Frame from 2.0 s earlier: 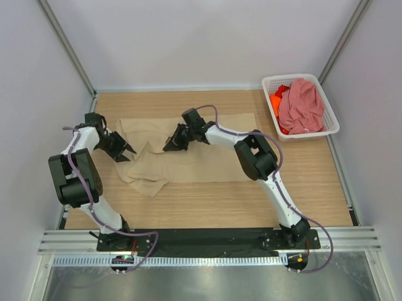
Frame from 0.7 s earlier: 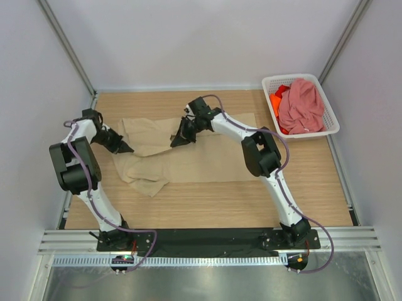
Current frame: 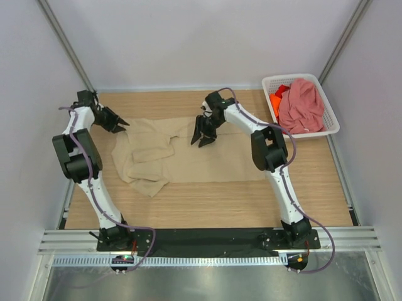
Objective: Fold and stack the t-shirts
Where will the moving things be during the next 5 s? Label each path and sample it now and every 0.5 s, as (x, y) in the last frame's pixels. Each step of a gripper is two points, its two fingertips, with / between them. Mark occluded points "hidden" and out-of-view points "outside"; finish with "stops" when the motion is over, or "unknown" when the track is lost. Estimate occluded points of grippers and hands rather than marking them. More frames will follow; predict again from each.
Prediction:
beige t-shirt: (187, 150) (183, 150) (179, 148) (180, 148) (180, 148) (180, 148) (180, 148) (180, 148) (180, 148) (179, 150) (179, 153)
robot's left gripper: (127, 129)/(129, 125) (126, 130)/(128, 126) (121, 130)/(126, 121) (121, 157)/(128, 149) (125, 180)/(127, 177) (106, 172)/(114, 163) (109, 171)/(119, 163) (103, 168)/(113, 159) (100, 169)/(110, 159) (108, 165)/(117, 158) (120, 174)/(126, 167)
robot's right gripper: (191, 144)/(198, 147) (214, 127)/(225, 129) (229, 131)/(243, 130) (229, 151)/(244, 150) (223, 177)/(236, 176) (153, 182)/(153, 182) (137, 192)/(137, 192) (141, 194)/(141, 194) (141, 181)/(141, 181) (152, 194)/(152, 194) (162, 203)/(162, 203)

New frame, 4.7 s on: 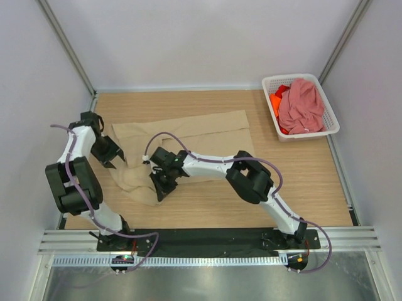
robot's left gripper: (116, 167)/(123, 161) (118, 175)/(124, 169) (114, 163)/(121, 156) (100, 161)/(106, 153) (112, 188)/(115, 183) (113, 192)/(116, 186) (112, 189)/(115, 185) (112, 187)/(112, 187) (110, 183)/(110, 183) (125, 198)/(125, 198) (119, 201)/(123, 193)
robot's right gripper: (160, 200)/(160, 200) (164, 203)/(164, 203) (162, 198)/(162, 198) (140, 181)/(144, 179) (166, 175)/(170, 174) (191, 154)/(195, 154) (206, 160)/(210, 160) (208, 160)/(212, 161) (216, 162)/(221, 162) (216, 162)/(220, 163) (216, 165)/(220, 166)

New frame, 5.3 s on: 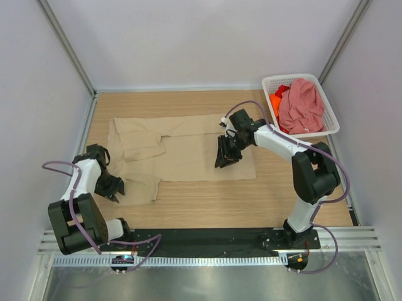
beige t-shirt: (177, 152) (177, 152) (177, 152) (177, 152) (177, 152) (177, 152) (176, 153) (175, 154) (175, 147) (176, 142) (176, 141)
robot's left gripper: (117, 201)/(122, 195) (112, 199)/(116, 192) (115, 205)/(119, 199) (118, 202)/(118, 202) (120, 194)/(120, 194) (125, 203)/(125, 203) (118, 205)/(118, 205) (115, 189)/(115, 189) (115, 161)/(115, 161) (116, 133)/(116, 133) (121, 125)/(121, 125)
robot's right gripper: (216, 166)/(220, 167) (215, 166)/(219, 167) (213, 166)/(217, 166) (221, 163)/(225, 163) (244, 170)/(253, 174) (250, 172)/(260, 177) (252, 177)/(257, 180) (254, 173)/(254, 173) (251, 152)/(251, 152) (249, 138)/(249, 138) (248, 138)/(248, 138)

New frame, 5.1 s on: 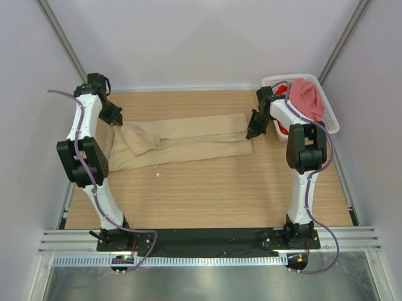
robot's left gripper: (121, 124)/(121, 124) (124, 122)/(124, 122) (124, 120)/(124, 120) (124, 118)/(124, 118) (124, 113)/(124, 113) (126, 116)/(126, 116) (125, 116)/(126, 116) (116, 121)/(121, 116) (124, 150)/(127, 148) (117, 158)/(118, 157) (108, 175)/(109, 174)
robot's right gripper: (248, 138)/(248, 138) (248, 136)/(248, 136) (248, 135)/(248, 135) (249, 135)/(249, 135) (249, 133)/(249, 133) (248, 133)/(248, 133) (248, 129)/(249, 130) (245, 120)/(257, 125) (230, 134)/(243, 135) (239, 136)/(247, 136) (243, 151)/(251, 152)

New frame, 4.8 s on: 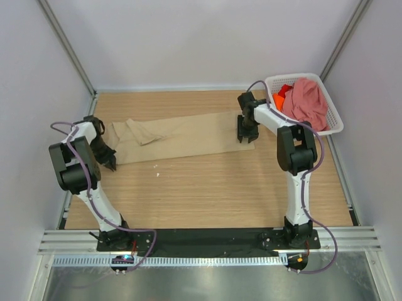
beige t-shirt: (180, 137) (182, 145) (181, 154) stops
robot's left gripper: (113, 170)/(114, 169) (105, 172)/(108, 170) (142, 154)/(146, 149) (141, 145)/(144, 140) (142, 145)/(144, 142) (148, 133)/(148, 133) (148, 142)/(155, 136) (141, 143)/(146, 137) (144, 144)/(145, 143) (158, 126)/(159, 125) (149, 128)/(158, 122)
robot's right gripper: (241, 142)/(249, 143) (238, 169)/(247, 170) (225, 167)/(241, 167) (238, 167)/(254, 169) (240, 166)/(256, 168) (243, 168)/(258, 170) (244, 169)/(260, 171) (247, 170)/(262, 172) (247, 170)/(263, 172) (245, 168)/(261, 171) (244, 167)/(259, 171)

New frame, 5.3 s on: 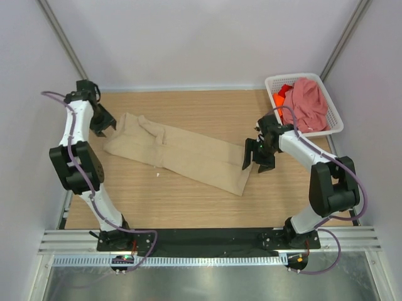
robot's left gripper: (107, 136)/(115, 130) (104, 148)/(110, 142) (101, 151)/(109, 145) (103, 154)/(111, 148) (107, 153)/(112, 149) (108, 151)/(108, 151) (105, 165)/(110, 160) (109, 145)/(116, 137) (138, 141)/(145, 135) (132, 147)/(139, 140) (132, 152)/(140, 146)
robot's right gripper: (244, 168)/(258, 171) (236, 182)/(249, 184) (236, 190)/(249, 192) (235, 190)/(246, 192) (235, 191)/(244, 193) (243, 194)/(243, 194) (244, 199)/(250, 199) (233, 172)/(248, 173) (189, 138)/(199, 140) (161, 137)/(164, 139) (159, 135)/(163, 137)

